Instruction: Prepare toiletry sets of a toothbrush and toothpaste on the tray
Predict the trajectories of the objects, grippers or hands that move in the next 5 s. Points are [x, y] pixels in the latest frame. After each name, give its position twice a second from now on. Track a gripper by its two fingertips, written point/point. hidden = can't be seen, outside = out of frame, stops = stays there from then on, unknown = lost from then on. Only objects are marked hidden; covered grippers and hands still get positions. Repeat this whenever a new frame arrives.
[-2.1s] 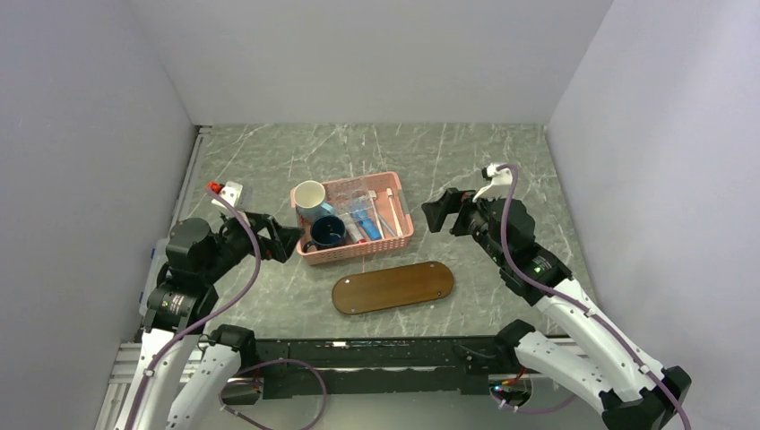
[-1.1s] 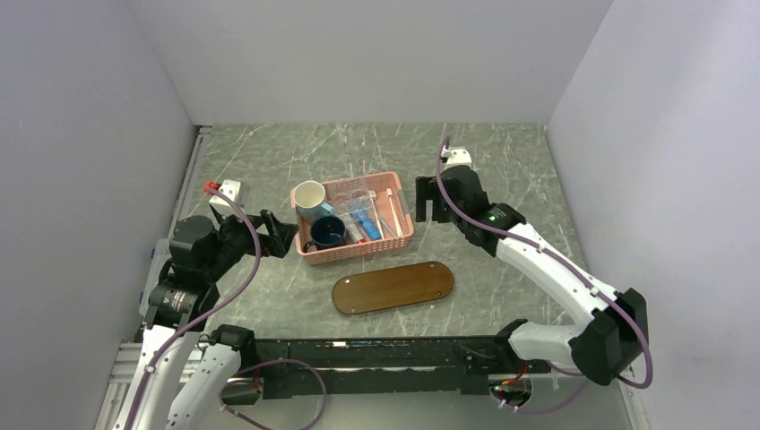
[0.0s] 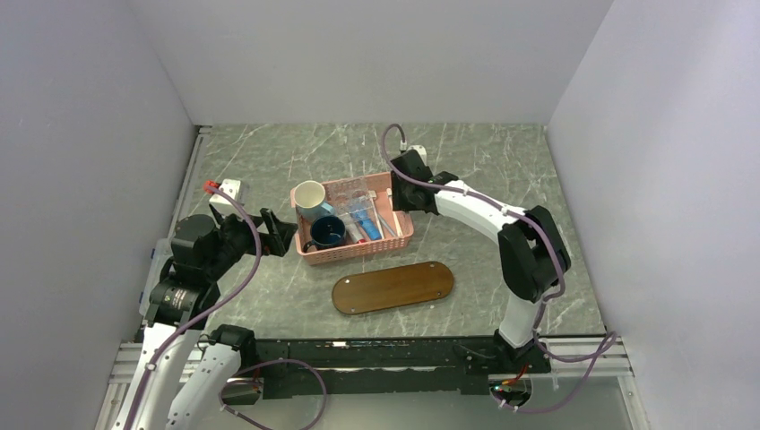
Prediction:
pink plastic basket: [353, 217] [353, 217] [353, 217] [364, 206] [376, 196] stops
clear toothbrush holder: [350, 198] [350, 198] [350, 198] [364, 186] [376, 175] stops
light blue mug: [311, 201] [311, 201] [311, 201] [327, 187] [340, 175] stops
dark blue mug: [327, 233] [327, 233] [327, 233] [339, 220] [350, 207] stops
blue toothpaste tube: [366, 223] [366, 223] [366, 223] [377, 211] [386, 200] stops
robot's left gripper: [262, 218]/[295, 224] [262, 218]/[295, 224] [262, 218]/[295, 224] [262, 218]/[295, 224] [262, 219]/[296, 224] [262, 219]/[296, 224] [271, 223]/[302, 228] [284, 258]/[312, 253] [302, 296]/[327, 288] [318, 305]/[340, 295] [324, 305]/[346, 294]
robot's right gripper: [398, 205]/[412, 204] [401, 201]/[406, 201] [402, 201]/[405, 200] [415, 193]/[419, 193] [426, 185]/[430, 185] [426, 181]/[439, 182] [440, 188]/[458, 191] [444, 235]/[464, 238] [440, 260]/[461, 265] [439, 273]/[460, 279] [433, 277]/[453, 284]

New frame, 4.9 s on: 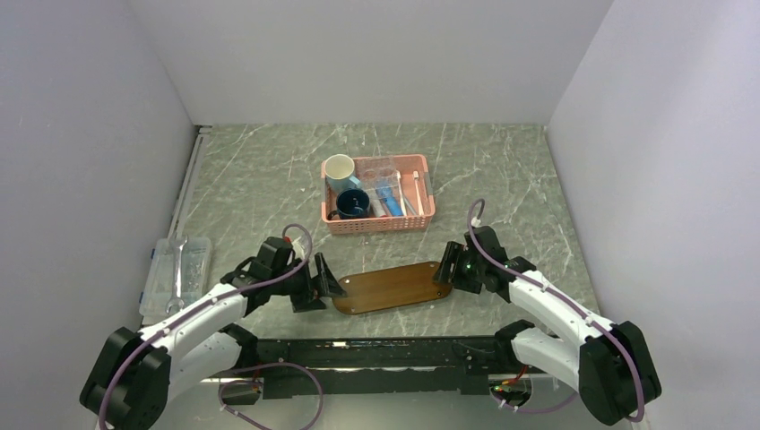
oval wooden tray: [392, 287] [385, 287] [379, 283] stops
robot's left gripper: [324, 305]/[345, 294] [327, 304]/[347, 293] [324, 294]/[343, 283] [318, 287]/[337, 277] [313, 282]/[337, 271] [299, 259]/[327, 250] [278, 233]/[310, 234] [259, 238]/[294, 243] stops
robot's right gripper: [434, 278]/[454, 284] [430, 278]/[444, 283] [427, 281]/[439, 284] [421, 281]/[434, 285] [425, 272]/[444, 277] [417, 227]/[437, 230] [399, 181]/[418, 182] [381, 165]/[397, 165] [373, 165]/[387, 164] [371, 175]/[384, 174] [374, 176]/[382, 176]

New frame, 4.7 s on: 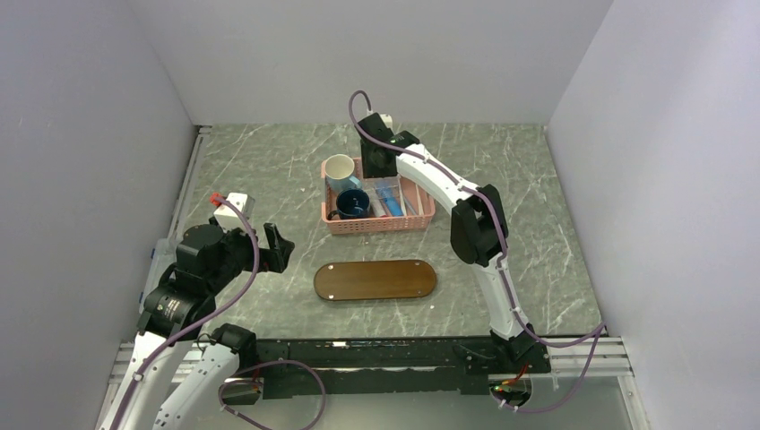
clear toothbrush holder: [378, 173] [380, 174] [382, 174] [388, 170] [395, 175] [393, 206] [384, 243] [381, 264] [379, 274] stops
robot's right gripper: [371, 176]/[383, 175] [378, 176]/[379, 176] [381, 177]/[383, 177] [388, 166]/[390, 166] [398, 167]/[399, 167] [400, 199]/[402, 199] [386, 240]/[387, 240] [378, 261]/[380, 261] [379, 269]/[381, 269] [375, 271]/[376, 271] [374, 272]/[376, 272]

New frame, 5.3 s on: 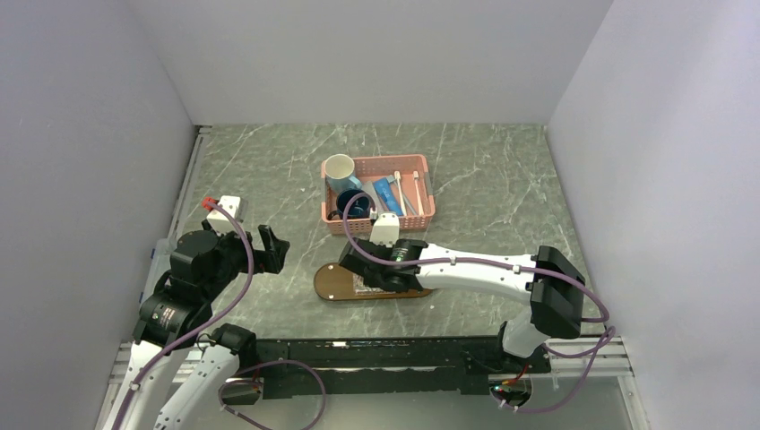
robot's right gripper: [374, 273]/[376, 273] [374, 274]/[379, 274] [373, 272]/[381, 271] [367, 255]/[377, 255] [360, 218]/[370, 216] [359, 186]/[370, 185] [353, 175]/[367, 174] [347, 167]/[363, 167] [351, 165]/[363, 166] [353, 167]/[355, 167] [356, 166]/[356, 166]

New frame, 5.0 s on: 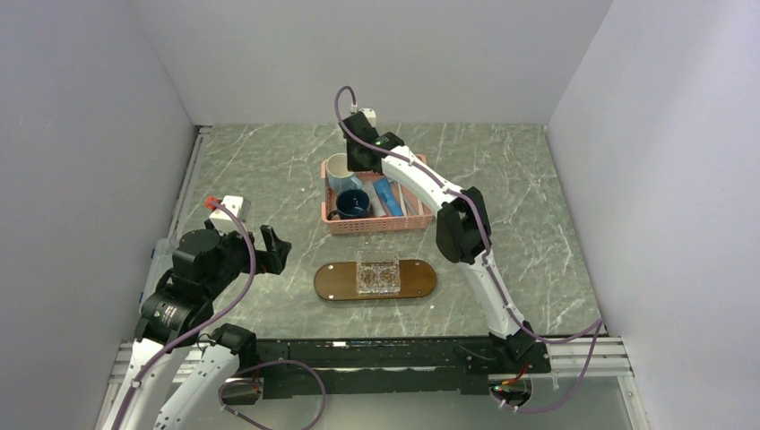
light blue mug: [343, 172] [351, 158] [369, 142] [393, 177] [414, 218] [432, 254] [429, 257] [425, 261] [425, 264] stops
robot's right gripper: [356, 166]/[357, 166] [361, 143]/[361, 143] [384, 133]/[385, 133] [430, 164]/[431, 163] [449, 217]/[450, 217] [446, 245]/[447, 245] [442, 248]/[442, 248] [439, 250]/[440, 250] [438, 253]/[438, 252] stops

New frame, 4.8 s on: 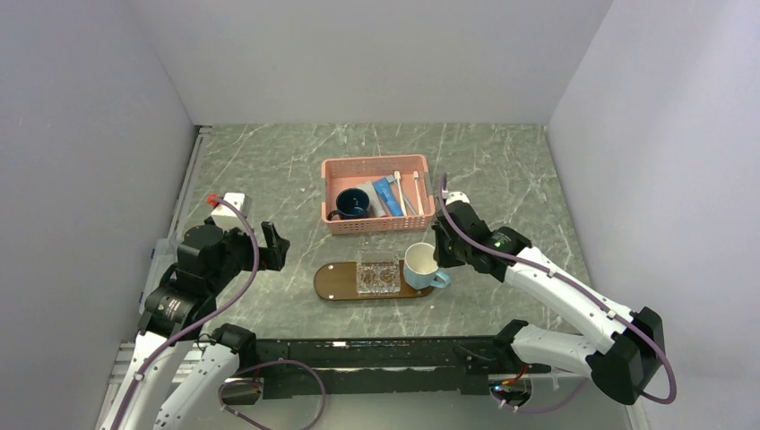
robot's left gripper: [251, 237]/[287, 241] [251, 237]/[287, 241] [251, 237]/[287, 241] [251, 237]/[287, 241] [255, 237]/[290, 241] [276, 223]/[311, 227] [307, 207]/[340, 213] [343, 192]/[370, 198] [361, 198]/[383, 203] [364, 208]/[380, 212] [370, 208]/[370, 208]
robot's right gripper: [436, 255]/[438, 255] [436, 256]/[439, 256] [433, 253]/[439, 253] [429, 234]/[442, 233] [417, 215]/[432, 213] [410, 209]/[426, 207] [429, 222]/[446, 220] [439, 243]/[455, 242] [443, 250]/[459, 250] stops

